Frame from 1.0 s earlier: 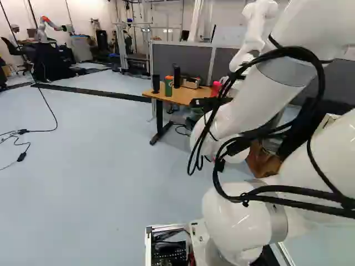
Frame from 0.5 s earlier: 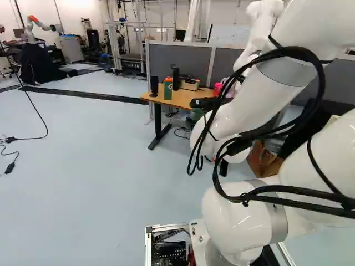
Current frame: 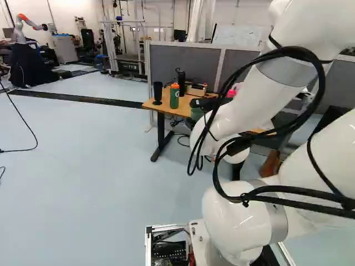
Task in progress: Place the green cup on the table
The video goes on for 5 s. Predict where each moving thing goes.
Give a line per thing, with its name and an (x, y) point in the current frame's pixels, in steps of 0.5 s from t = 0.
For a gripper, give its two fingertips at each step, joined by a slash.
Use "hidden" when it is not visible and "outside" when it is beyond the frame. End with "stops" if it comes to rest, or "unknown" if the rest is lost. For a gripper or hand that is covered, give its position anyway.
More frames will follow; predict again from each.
green cup: (200, 115) (198, 113) (197, 105) (197, 99) hidden hidden hidden hidden hidden hidden (200, 103)
robot gripper: (190, 118)/(210, 118) (190, 115)/(209, 115) (189, 107)/(207, 108) (189, 100)/(205, 100) (190, 97)/(205, 98) (191, 96)/(205, 97) (192, 98)/(206, 99) (192, 100)/(206, 101) (192, 102)/(208, 103) (190, 101)/(210, 103) (190, 101)/(211, 103)

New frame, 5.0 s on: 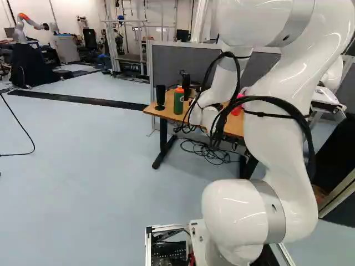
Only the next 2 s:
robot gripper: (190, 101)/(211, 103) (190, 103)/(212, 104) (190, 103)/(213, 105) (189, 106)/(213, 107) (187, 110)/(213, 112)

